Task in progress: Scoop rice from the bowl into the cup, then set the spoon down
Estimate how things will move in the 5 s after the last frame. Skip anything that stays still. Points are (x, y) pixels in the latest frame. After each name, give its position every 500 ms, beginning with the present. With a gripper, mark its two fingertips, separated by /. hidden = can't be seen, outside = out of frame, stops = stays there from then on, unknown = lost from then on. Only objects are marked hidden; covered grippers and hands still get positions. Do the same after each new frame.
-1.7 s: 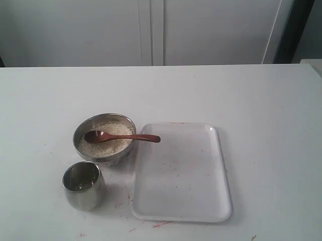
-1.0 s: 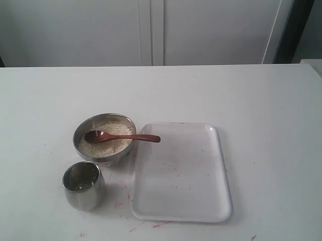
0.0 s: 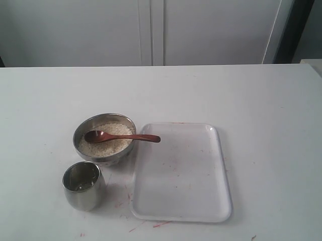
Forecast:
robot's right gripper: outside outside outside outside outside outside (167, 88)/(167, 88) (152, 120)/(152, 120) (147, 144)/(148, 125) (148, 150)/(148, 125) (144, 151)/(145, 127)

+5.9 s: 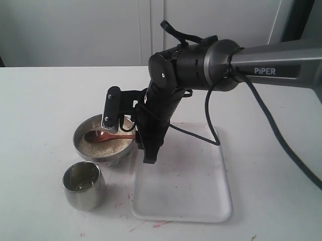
brown wooden spoon: (122, 137) (121, 137) (119, 136) (120, 133) (126, 118) (130, 108) hidden hidden (125, 143) (127, 138) (130, 130)
robot's right gripper: (143, 150)/(144, 133) (144, 150)/(145, 139) (144, 149)/(145, 139) (150, 133)/(151, 125) (185, 109)/(183, 101) (169, 95)/(167, 86) (160, 120)/(157, 112) (149, 138)/(148, 130) (143, 145)/(144, 136) (148, 143)/(150, 135) (146, 141)/(149, 133)

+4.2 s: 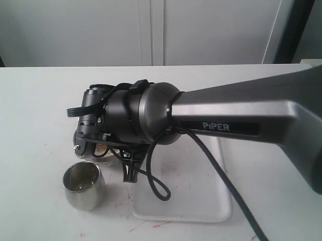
brown wooden spoon: (125, 143) (128, 134) (133, 131) (135, 136) (122, 151) (123, 160) (120, 155) (118, 152) (116, 149) hidden hidden
robot's right gripper: (146, 144)/(148, 135) (149, 146)/(151, 137) (144, 138)/(147, 130) (160, 146)/(163, 137) (149, 159)/(151, 148) (156, 165)/(157, 155) (157, 149)/(156, 139) (151, 138)/(148, 127) (150, 131)/(146, 122) (141, 121)/(135, 112) (137, 121)/(130, 113)

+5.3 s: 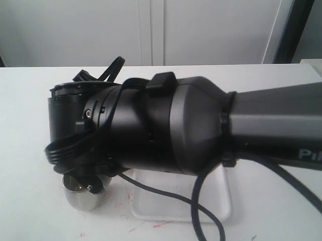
brown wooden spoon: hidden hidden hidden hidden hidden hidden (167, 93) (170, 113) (172, 132) (173, 142) (175, 148)
robot's right gripper: (136, 119)/(129, 112) (136, 121)/(128, 114) (138, 120)/(130, 113) (125, 107)/(119, 97) (123, 60)/(134, 51) (157, 81)/(170, 80) (167, 122)/(179, 122) (157, 147)/(167, 146) (171, 163)/(181, 162) (170, 171)/(179, 172) (180, 183)/(189, 184)

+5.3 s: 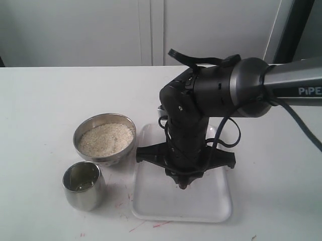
brown wooden spoon: (176, 152) (177, 156) (176, 160) (176, 162) (175, 163) (177, 167) (178, 171) stops
robot's right gripper: (178, 180)/(187, 181) (179, 184)/(188, 184) (178, 186)/(187, 187) (177, 187)/(186, 188) (176, 188)/(185, 189) (176, 188)/(185, 188) (173, 191)/(191, 191) (170, 168)/(188, 167) (198, 91)/(199, 91) (212, 94)/(212, 94) (259, 132)/(259, 132)

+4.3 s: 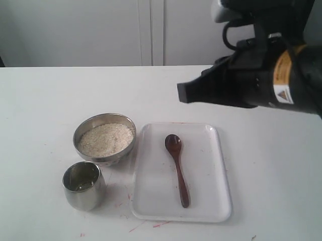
robot's right gripper: (208, 77)/(208, 77) (230, 116)/(230, 116) (289, 163)/(289, 163) (288, 193)/(288, 193) (289, 191)/(289, 191) (290, 191)/(290, 191) (281, 208)/(281, 208) (280, 227)/(280, 227) (285, 221)/(285, 221) outside outside

